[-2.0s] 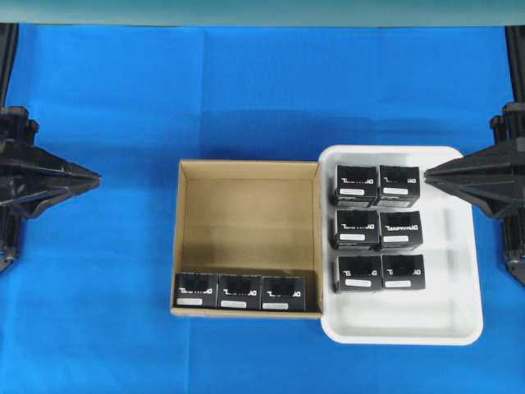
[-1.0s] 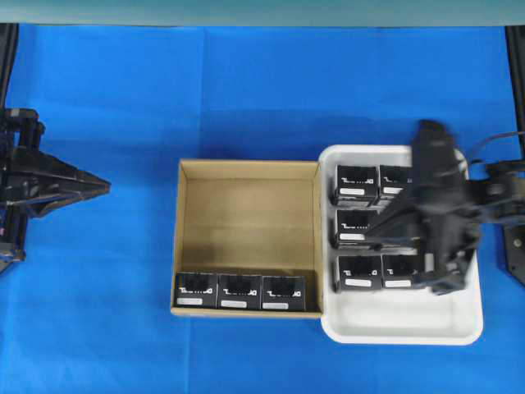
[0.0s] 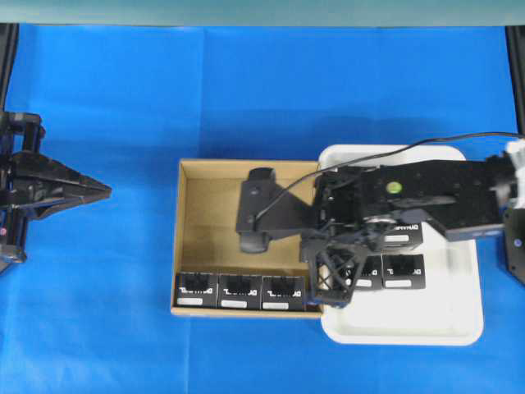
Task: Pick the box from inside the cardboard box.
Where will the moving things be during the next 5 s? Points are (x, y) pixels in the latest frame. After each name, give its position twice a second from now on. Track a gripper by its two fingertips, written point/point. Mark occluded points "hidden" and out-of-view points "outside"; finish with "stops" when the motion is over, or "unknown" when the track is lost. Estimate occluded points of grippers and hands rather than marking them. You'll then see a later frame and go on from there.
black box with white label: (284, 294) (284, 294) (284, 294) (284, 294) (284, 294) (283, 285) (281, 274) (280, 267) stops
black box with white label: (240, 292) (240, 292) (240, 292) (240, 292) (240, 292) (239, 287) (239, 280) (239, 276) stops
robot's left gripper: (103, 186)/(103, 186) (92, 186)/(92, 186) (89, 184)/(89, 185) (89, 185)/(89, 186) (89, 185)/(89, 186) (89, 185)/(89, 186) (92, 186)/(92, 187) stops
robot's right gripper: (308, 256)/(308, 254) (288, 283)/(288, 264) (280, 299)/(280, 245) (273, 304)/(276, 252) (278, 311)/(280, 260) (279, 306)/(283, 255) (279, 288)/(283, 238) (278, 272)/(281, 223) (278, 276)/(278, 225) (283, 283)/(276, 230) (285, 294)/(275, 242)

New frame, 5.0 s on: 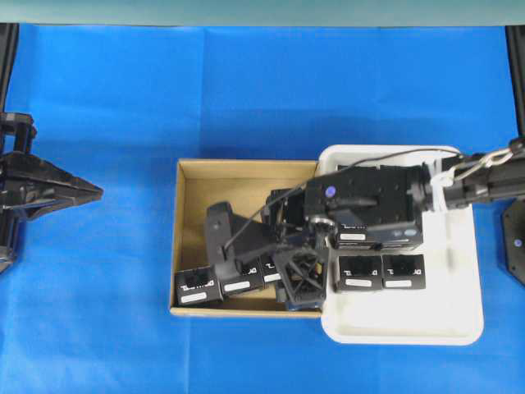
black box with white label: (281, 266) (281, 266) (289, 252) (297, 238) (305, 223) (366, 285) (369, 306) (366, 309) (365, 305) (363, 302) (361, 301)
robot's right gripper: (284, 294)/(274, 241) (284, 291)/(273, 239) (282, 287)/(272, 242) (284, 276)/(276, 243) (299, 243)/(295, 205) (371, 309)/(369, 269) (363, 332)/(361, 294) (361, 330)/(360, 294) (359, 322)/(357, 287) (356, 320)/(356, 285) (352, 328)/(352, 274)

